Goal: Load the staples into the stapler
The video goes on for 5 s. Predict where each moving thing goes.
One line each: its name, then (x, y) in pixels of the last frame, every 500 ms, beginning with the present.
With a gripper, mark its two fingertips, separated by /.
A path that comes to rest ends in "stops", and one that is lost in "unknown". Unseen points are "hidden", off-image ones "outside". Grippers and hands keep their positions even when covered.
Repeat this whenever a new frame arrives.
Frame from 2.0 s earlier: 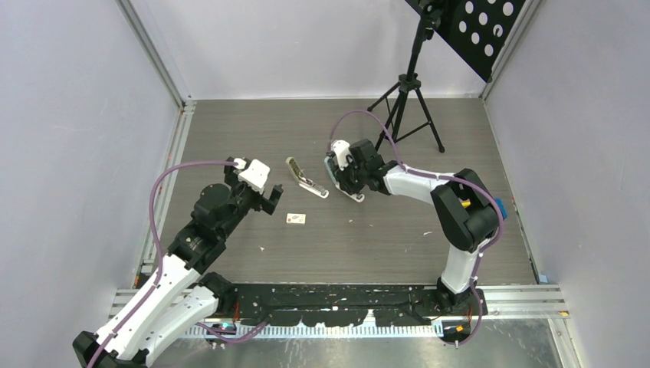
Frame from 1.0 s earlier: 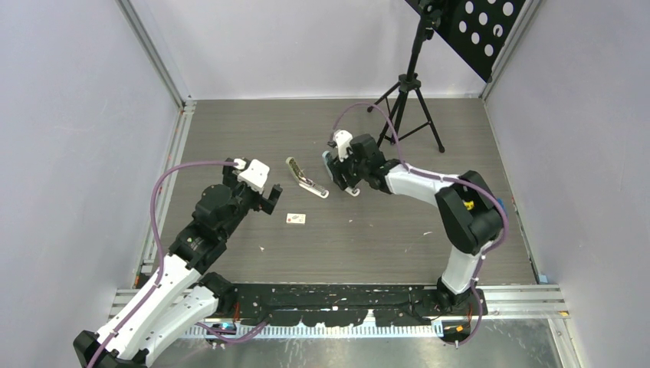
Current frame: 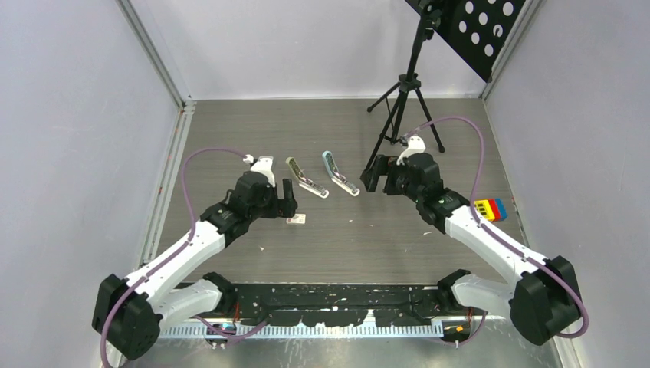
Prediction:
robot's left gripper: (269, 202)/(296, 203) (276, 215)/(292, 209) (287, 216)/(293, 213) (290, 218)/(294, 216) stops
robot's right gripper: (362, 177)/(388, 177) (337, 196)/(358, 194) (322, 212)/(341, 211) (316, 212)/(333, 212) (311, 213)/(327, 211) (314, 230)/(326, 214) (318, 226)/(319, 201) (317, 230)/(314, 206) (311, 227)/(308, 208) (311, 226)/(308, 212) (310, 224)/(309, 214)

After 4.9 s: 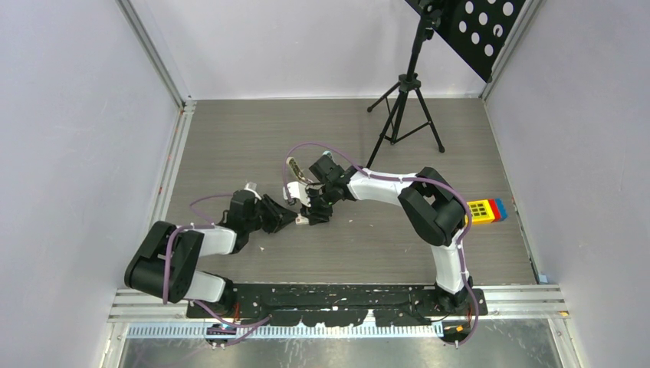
robot's left gripper: (293, 217)/(295, 213) (295, 215)/(297, 212) (302, 216)/(303, 214) (304, 215)/(305, 214) (304, 215)/(304, 215) (303, 217)/(303, 216) (303, 217)/(303, 217) (303, 218)/(304, 217) (301, 220)/(303, 218) (287, 206)/(304, 202) (298, 215)/(316, 230)
robot's right gripper: (310, 224)/(309, 214) (310, 224)/(309, 214) (308, 224)/(307, 214) (308, 226)/(306, 213) (311, 212)/(318, 198) (317, 210)/(331, 205) (321, 216)/(332, 213) (319, 217)/(329, 214) (323, 215)/(325, 215) stops

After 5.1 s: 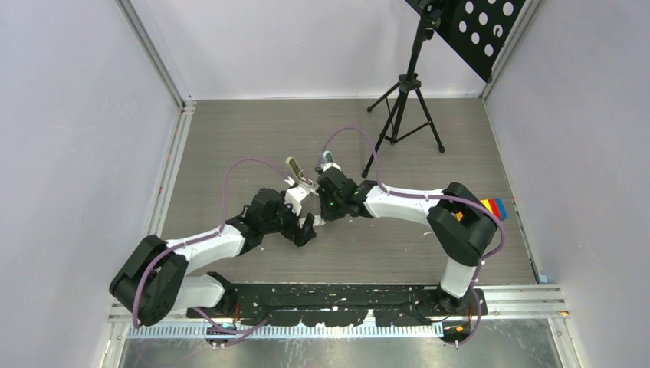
small white staple box: (313, 222) (317, 226) (320, 228) (322, 230) (324, 231) (324, 231) (326, 231) stops
robot's left gripper: (299, 217)/(316, 233) (310, 215)/(320, 234) (317, 223)/(323, 238) (320, 226)/(324, 236) stops
robot's right gripper: (324, 216)/(324, 216) (327, 219)/(327, 219) (327, 221)/(331, 220) (328, 220)/(334, 218) (330, 224)/(333, 223) (334, 224)/(334, 224) (347, 224)/(347, 224) (347, 227)/(349, 226) (336, 229)/(342, 228) (338, 230)/(338, 230) (345, 226)/(345, 226)

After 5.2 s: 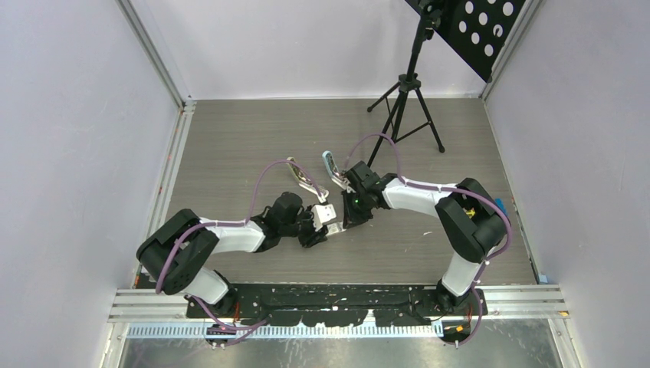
robot's left gripper: (324, 228)/(327, 238) (327, 226)/(330, 237) (329, 228)/(331, 237) (331, 227)/(333, 236) (332, 227)/(334, 236) (330, 226)/(333, 238) (328, 220)/(334, 241) (310, 199)/(328, 224) (261, 167)/(293, 183) (251, 177)/(281, 194) (242, 177)/(273, 192)
robot's right gripper: (345, 227)/(345, 227) (344, 228)/(344, 228) (347, 228)/(347, 228) (351, 227)/(351, 227) (355, 227)/(355, 227) (363, 225)/(363, 225) (363, 224)/(368, 223) (358, 217)/(366, 216) (353, 220)/(359, 218) stops

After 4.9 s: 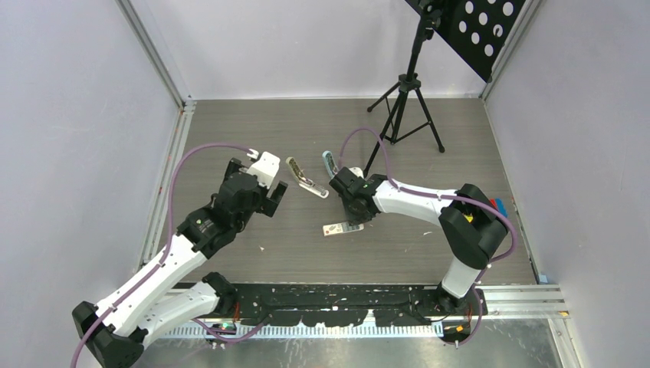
robot's left gripper: (243, 176)/(274, 191) (242, 177)/(273, 192) (242, 177)/(273, 192) (242, 177)/(273, 192) (238, 178)/(270, 191) (228, 176)/(262, 188) (222, 176)/(256, 186) stops
robot's right gripper: (354, 223)/(358, 222) (354, 224)/(358, 223) (353, 224)/(358, 223) (354, 224)/(357, 223) (350, 212)/(353, 211) (334, 197)/(337, 195) (326, 183)/(328, 181) (318, 182)/(320, 180) (313, 183)/(315, 180) stops

